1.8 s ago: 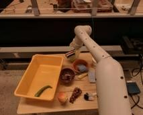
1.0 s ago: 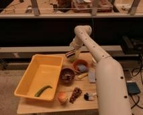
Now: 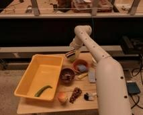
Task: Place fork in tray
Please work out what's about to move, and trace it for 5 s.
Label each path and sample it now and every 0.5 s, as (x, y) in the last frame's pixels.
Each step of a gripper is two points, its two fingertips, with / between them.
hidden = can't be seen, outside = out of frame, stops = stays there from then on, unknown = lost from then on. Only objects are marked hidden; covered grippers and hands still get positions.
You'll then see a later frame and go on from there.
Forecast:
robot's right gripper: (75, 57)/(70, 46) (76, 57)/(71, 46) (80, 63)/(73, 51) (84, 67)/(76, 53) (84, 69)/(75, 56) (84, 73)/(74, 62) (83, 76)/(72, 67) (81, 76)/(73, 70) (79, 76)/(73, 71) stops

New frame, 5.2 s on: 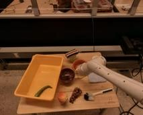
metal fork: (73, 74) (73, 74) (74, 72) (73, 69) (74, 65) (74, 58) (72, 54) (64, 55) (55, 58) (53, 64) (51, 70)
robot's right gripper: (78, 74)/(74, 71) (77, 73)/(74, 71) (76, 71)/(73, 69) (77, 69)/(74, 66) (77, 66)/(74, 62) (77, 57)/(74, 54) (76, 54)/(73, 50) (68, 54)/(65, 51) (59, 56)/(55, 53) (58, 64)/(49, 57) (58, 66)/(47, 57)

